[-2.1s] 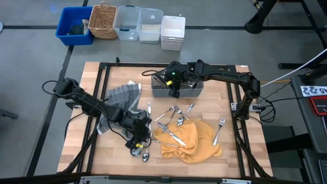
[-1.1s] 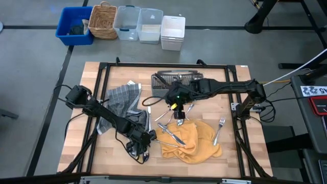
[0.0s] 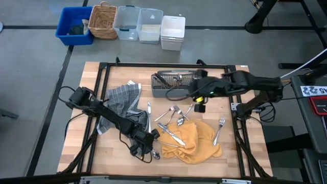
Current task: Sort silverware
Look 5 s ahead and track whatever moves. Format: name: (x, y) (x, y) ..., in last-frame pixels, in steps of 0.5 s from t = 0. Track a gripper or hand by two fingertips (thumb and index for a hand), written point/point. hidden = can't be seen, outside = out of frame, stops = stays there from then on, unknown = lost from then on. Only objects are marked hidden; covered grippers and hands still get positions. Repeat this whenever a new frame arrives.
silver spoon: (153, 148) (170, 122) (178, 97) (180, 86) (182, 83) (181, 82) (180, 82) stops
robot's left gripper: (153, 148)/(153, 148) (171, 131)/(171, 131) (182, 96)/(182, 96) (184, 83)/(184, 84) (195, 80)/(195, 81) (193, 85)/(193, 86) (191, 86)/(192, 87) (192, 86)/(193, 90) (191, 85)/(192, 88) (171, 91)/(172, 94) (168, 93)/(169, 96)
robot's right gripper: (186, 95)/(187, 89) (203, 77)/(205, 72) (208, 73)/(211, 67) (199, 77)/(202, 72) (199, 77)/(202, 72) (200, 77)/(203, 72) (201, 78)/(204, 73) (207, 87)/(210, 83) (215, 100)/(219, 97) (216, 119)/(220, 118) (218, 127)/(223, 128)

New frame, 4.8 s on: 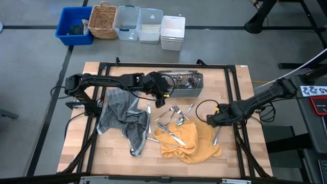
large silver fork: (219, 131) (219, 131) (219, 131) (218, 128) (217, 115) (217, 93) (217, 81) (212, 81) (204, 81) (198, 79) (194, 81)
robot's right gripper: (217, 124)/(221, 124) (217, 130)/(222, 131) (217, 128)/(221, 129) (216, 127)/(217, 127) (211, 115)/(211, 115) (216, 88)/(216, 88) (221, 76)/(221, 76) (215, 78)/(215, 78) (209, 79)/(210, 79) (204, 76)/(204, 76) (199, 72)/(200, 72)

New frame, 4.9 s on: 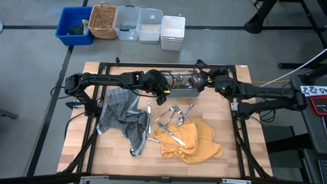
robot's left gripper: (168, 90)/(169, 94) (164, 93)/(166, 96) (149, 106)/(152, 108) (156, 115)/(158, 117) (169, 117)/(169, 120) (171, 118)/(168, 120) (170, 121)/(167, 122) (169, 125)/(166, 125) stops
robot's right gripper: (200, 72)/(201, 71) (198, 78)/(198, 77) (198, 80)/(198, 80) (197, 81)/(200, 79) (197, 81)/(200, 78) (192, 79)/(195, 76) (189, 77)/(191, 74) stops

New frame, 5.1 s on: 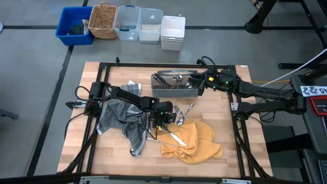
silver fork: (169, 122) (169, 122) (169, 121) (177, 106) (189, 89) (195, 84) (195, 82) (195, 82) (195, 82) hidden (196, 81)
human hand: outside outside outside outside outside (72, 54)/(71, 59) (100, 41)/(98, 45) (138, 40)/(136, 44) (207, 29)/(204, 34) (228, 37)/(224, 40) (256, 47)/(250, 49)
robot's left gripper: (170, 124)/(166, 124) (166, 126)/(166, 126) (168, 125)/(168, 125) (180, 112)/(179, 112) (192, 92)/(192, 92) (197, 80)/(197, 80) (199, 81)/(199, 81) (198, 83)/(199, 84) (199, 83)/(200, 86) (196, 83)/(197, 86) (174, 87)/(174, 89)
robot's right gripper: (189, 78)/(191, 75) (189, 78)/(191, 75) (189, 78)/(191, 75) (189, 78)/(191, 75) (193, 70)/(196, 66) (200, 61)/(204, 58) (200, 62)/(203, 58) (199, 63)/(203, 59) (199, 64)/(202, 60) (194, 73)/(196, 69) (191, 88)/(192, 85)

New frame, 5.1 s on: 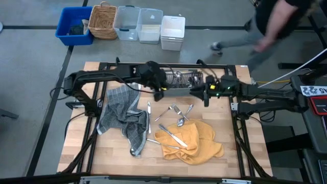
silver fork: (180, 112) (180, 112) (180, 112) (180, 112) (175, 108) (171, 104) (167, 100) (186, 82) (202, 68) (208, 68) (208, 74)
robot's left gripper: (168, 88)/(168, 89) (146, 90)/(146, 91) (134, 88)/(134, 89) (129, 86)/(129, 87) (125, 87)/(125, 88) (119, 84)/(119, 85) (116, 96)/(117, 96) (125, 117)/(125, 118) (129, 123)/(128, 124) stops
robot's right gripper: (190, 93)/(190, 90) (180, 112)/(182, 110) (181, 118)/(183, 115) (183, 117)/(186, 114) (184, 115)/(185, 115) (175, 114)/(175, 113) (168, 102)/(168, 101) (180, 82)/(180, 82) (207, 62)/(207, 62) (208, 68)/(208, 68) (208, 71)/(209, 71)

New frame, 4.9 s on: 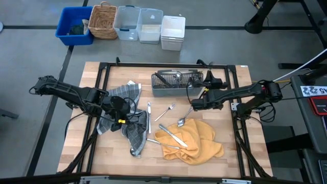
silver fork: (208, 74) (208, 73) (208, 72) (203, 74) (199, 75) (198, 75) (196, 79) stops
robot's left gripper: (130, 123)/(130, 124) (130, 123)/(130, 124) (130, 122)/(130, 123) (131, 121)/(131, 122) (131, 121)/(131, 122) (131, 121)/(131, 122) (131, 121)/(131, 122) (131, 121)/(131, 122) (128, 131)/(128, 132) (127, 142)/(126, 143) (132, 143)/(129, 146)
robot's right gripper: (208, 71)/(209, 71) (209, 69)/(209, 69) (209, 69)/(210, 69) (205, 71)/(205, 71) (201, 72)/(201, 72) (200, 74)/(201, 74) (198, 75)/(203, 75) (192, 74)/(197, 72) (186, 104)/(188, 99) (164, 129)/(164, 124) (170, 114)/(170, 109)

